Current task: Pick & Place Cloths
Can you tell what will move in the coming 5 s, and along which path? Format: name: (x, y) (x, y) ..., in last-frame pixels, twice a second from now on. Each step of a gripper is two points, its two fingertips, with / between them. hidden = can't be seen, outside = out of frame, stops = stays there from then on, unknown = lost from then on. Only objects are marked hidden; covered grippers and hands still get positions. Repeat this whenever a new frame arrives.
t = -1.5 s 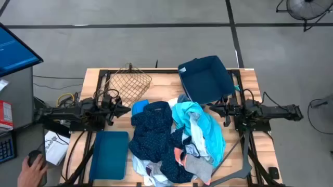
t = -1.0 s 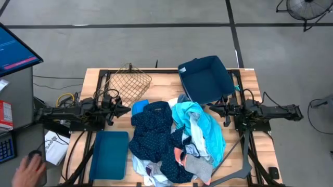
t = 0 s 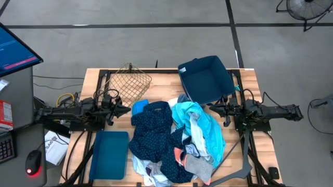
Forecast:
gray and pink sock: (196, 166) (196, 166) (196, 166) (196, 166) (196, 166) (196, 166) (196, 166) (196, 166) (195, 164) (192, 152) (185, 134)
robot's left gripper: (131, 109)/(131, 109) (131, 109)/(131, 109) (129, 104)/(129, 104) (119, 99)/(119, 99) (119, 98)/(119, 98) (119, 96)/(119, 96) (121, 96)/(121, 96) (126, 98)/(126, 98) (122, 96)/(122, 96) (115, 88)/(115, 88) (148, 100)/(146, 104)
robot's right gripper: (209, 108)/(209, 108) (209, 108)/(209, 108) (210, 106)/(210, 106) (226, 92)/(226, 92) (206, 113)/(206, 113) (213, 148)/(213, 148) (210, 168)/(212, 158) (206, 170)/(207, 159) (207, 165)/(207, 165) (200, 142)/(200, 142) (188, 122)/(188, 122)

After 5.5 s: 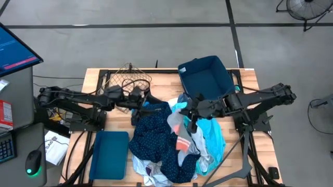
gray and pink sock: (179, 130) (175, 122) (173, 119) (171, 117) (170, 117) (162, 118) (130, 130) (111, 158) (113, 158) (115, 159) (115, 161)
robot's left gripper: (162, 103)/(158, 112) (162, 101)/(159, 109) (162, 101)/(160, 108) (163, 103)/(161, 110) (166, 107)/(165, 113) (160, 107)/(160, 107) (122, 131)/(122, 131) (106, 158)/(106, 158) (109, 144)/(109, 144) (111, 153)/(111, 153) (112, 157)/(113, 160)
robot's right gripper: (179, 111)/(179, 111) (175, 104)/(175, 104) (174, 104)/(174, 104) (166, 106)/(166, 106) (165, 106)/(165, 106) (164, 103)/(165, 101) (172, 96)/(172, 93) (171, 101)/(172, 99) (170, 103)/(170, 101) stops

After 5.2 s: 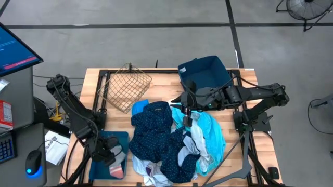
turquoise shorts with white lining: (201, 132) (201, 132) (201, 132) (201, 132) (201, 132) (202, 133) (201, 133) (192, 122) (178, 96) (169, 96) (166, 97)
robot's left gripper: (112, 156)/(114, 161) (126, 151)/(127, 156) (143, 125)/(142, 129) (131, 108)/(128, 111) (129, 106)/(125, 110) (130, 105)/(126, 109) (130, 105)/(126, 108) (135, 96)/(132, 104) (145, 85)/(146, 97) (153, 82)/(157, 94) (165, 95)/(163, 108)
robot's right gripper: (170, 105)/(171, 102) (171, 106)/(171, 103) (181, 116)/(181, 114) (191, 129)/(195, 119) (200, 139)/(207, 132) (204, 138)/(209, 134) (202, 131)/(202, 131) (190, 97)/(190, 97) (177, 71)/(177, 71) (164, 74)/(164, 74) (158, 75)/(158, 75)

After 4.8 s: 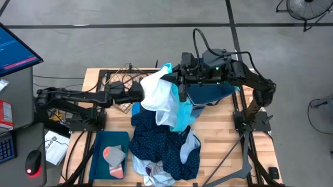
turquoise shorts with white lining: (167, 98) (164, 96) (166, 101) (163, 89) (159, 78) (127, 74) (120, 69) (124, 73) (128, 77) (129, 81) (123, 88)
robot's left gripper: (161, 88)/(162, 100) (167, 95)/(166, 108) (179, 102)/(173, 114) (169, 102)/(169, 102) (149, 67)/(149, 67) (124, 52)/(124, 52) (116, 46)/(116, 46) (102, 35)/(102, 35) (122, 53)/(122, 53) (124, 63)/(124, 63) (123, 78)/(123, 78)
robot's right gripper: (160, 75)/(160, 75) (155, 69)/(155, 69) (155, 67)/(155, 67) (160, 61)/(160, 61) (173, 70)/(174, 64) (158, 78)/(162, 69) (158, 76)/(161, 69) (159, 78)/(162, 71) (159, 83)/(161, 76) (159, 84)/(162, 77) (159, 86)/(162, 79)

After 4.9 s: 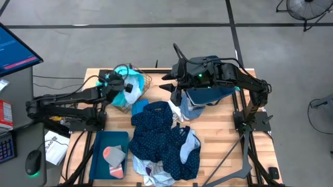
robot's left gripper: (122, 74)/(122, 74) (130, 88)/(130, 88) (130, 81)/(134, 84) (122, 79)/(130, 83) (117, 80)/(125, 82) (101, 80)/(111, 81) (94, 83)/(104, 82) (97, 85)/(105, 81) (101, 88)/(109, 84) (107, 85)/(108, 85) (106, 82)/(106, 82)

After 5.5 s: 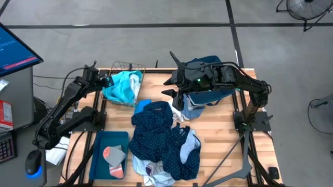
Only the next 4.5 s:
robot's left gripper: (104, 83)/(108, 81) (107, 79)/(108, 79) (118, 78)/(118, 78) (130, 86)/(130, 86) (133, 87)/(133, 87) (132, 91)/(132, 91) (130, 91)/(131, 92) (126, 83)/(130, 89) (126, 79)/(130, 84) (127, 82)/(130, 86)
robot's right gripper: (162, 91)/(164, 84) (162, 91)/(164, 84) (162, 91)/(164, 84) (158, 93)/(160, 86) (156, 93)/(158, 86) (156, 94)/(158, 86) (156, 94)/(158, 86) (156, 95)/(158, 87) (156, 95)/(158, 88) (165, 104)/(167, 97)

